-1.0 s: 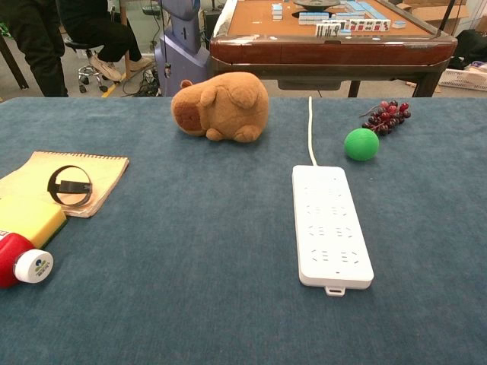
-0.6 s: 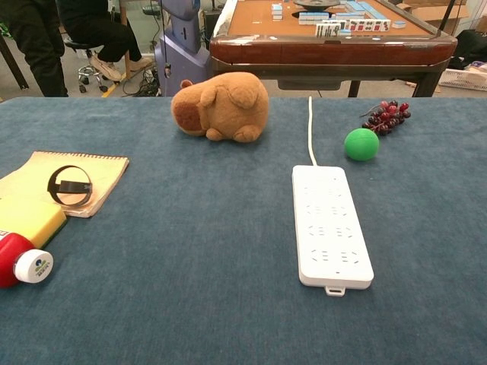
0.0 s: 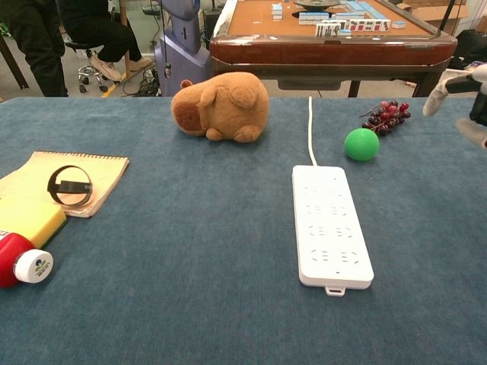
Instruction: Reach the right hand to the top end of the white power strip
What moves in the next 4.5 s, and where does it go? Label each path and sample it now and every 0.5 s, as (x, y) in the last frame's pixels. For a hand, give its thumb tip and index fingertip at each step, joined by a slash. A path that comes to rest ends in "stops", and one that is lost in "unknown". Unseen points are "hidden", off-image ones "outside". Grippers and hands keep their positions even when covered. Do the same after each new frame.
right robot hand: (459, 123)/(428, 113) (380, 126)/(355, 135) (351, 156)/(332, 163) (339, 165)/(321, 173) (339, 168)/(322, 177) (339, 169)/(324, 179) (338, 170)/(323, 179) (366, 137)/(344, 139) (434, 119)/(407, 107) outside

